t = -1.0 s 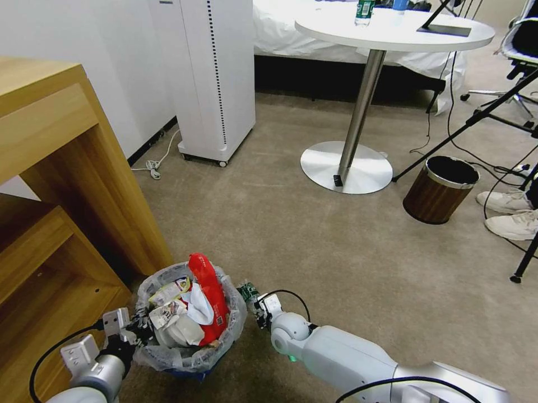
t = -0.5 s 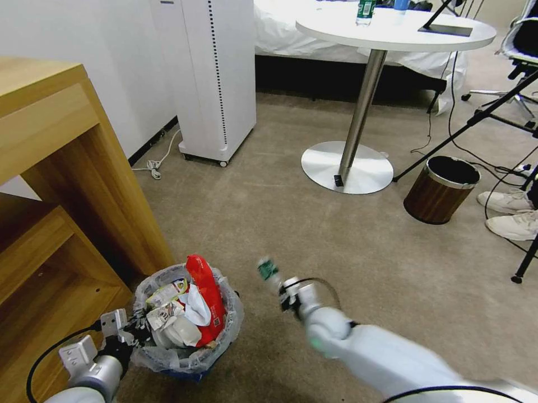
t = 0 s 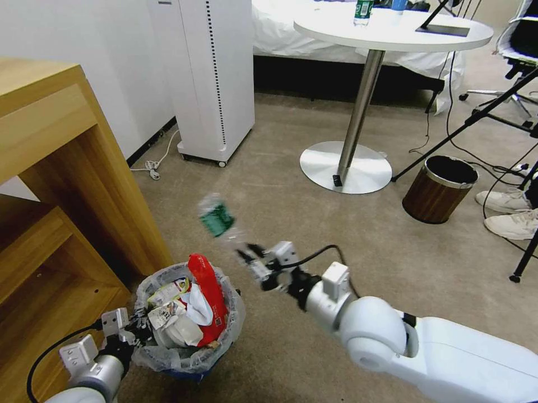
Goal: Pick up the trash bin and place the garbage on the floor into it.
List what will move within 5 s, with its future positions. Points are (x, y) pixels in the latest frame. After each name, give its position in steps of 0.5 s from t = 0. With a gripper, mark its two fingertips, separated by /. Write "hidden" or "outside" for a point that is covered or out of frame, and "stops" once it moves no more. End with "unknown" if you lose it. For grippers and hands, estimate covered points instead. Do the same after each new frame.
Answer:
blue trash bin with plastic liner: (189, 322) (188, 320) (188, 320) (187, 321) (187, 321) (187, 323) (185, 326) (180, 330) (175, 334) (172, 338) (173, 340)
clear plastic bottle with green label: (222, 223) (171, 276) (173, 284) (175, 291) (175, 299) (173, 303) (175, 303) (170, 304) (165, 305) (160, 308) (161, 311)
robot's left gripper: (151, 310)/(151, 310) (150, 308)/(150, 308) (149, 308)/(150, 308) (150, 310)/(150, 310) (149, 311)/(149, 311) (149, 312)/(149, 312) (148, 315)/(149, 315) (141, 319)/(141, 319) (139, 319)/(139, 319) (134, 330)/(134, 330) (137, 335)/(142, 333)
robot's right gripper: (243, 246)/(237, 251) (198, 292)/(193, 299) (203, 307)/(198, 313) (207, 300)/(196, 313) (203, 293)/(176, 327) (195, 293)/(169, 331) (197, 286)/(171, 323) (217, 225)/(186, 257) (273, 174)/(239, 196) (291, 158)/(257, 175) (295, 159)/(261, 175)

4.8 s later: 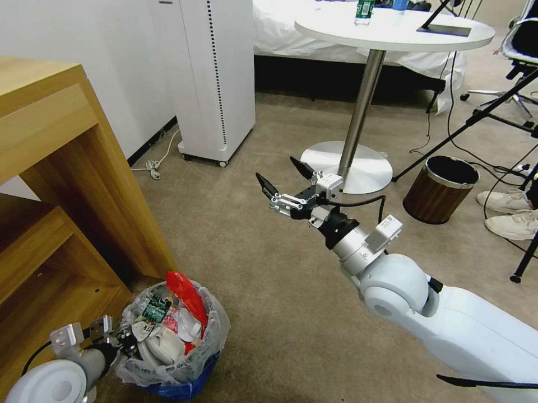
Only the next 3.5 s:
robot's left gripper: (137, 335)/(137, 335) (129, 328)/(145, 321) (104, 332)/(144, 318) (81, 320)/(127, 307) (82, 278)/(131, 269) (91, 275)/(139, 270) (101, 276)/(146, 273) (101, 273)/(145, 271)
robot's right gripper: (294, 158)/(261, 174) (295, 162)/(262, 177) (294, 165)/(261, 181) (303, 159)/(269, 173) (435, 128)/(389, 128) (478, 184)/(429, 179) (448, 215)/(405, 209) (437, 218)/(395, 213)

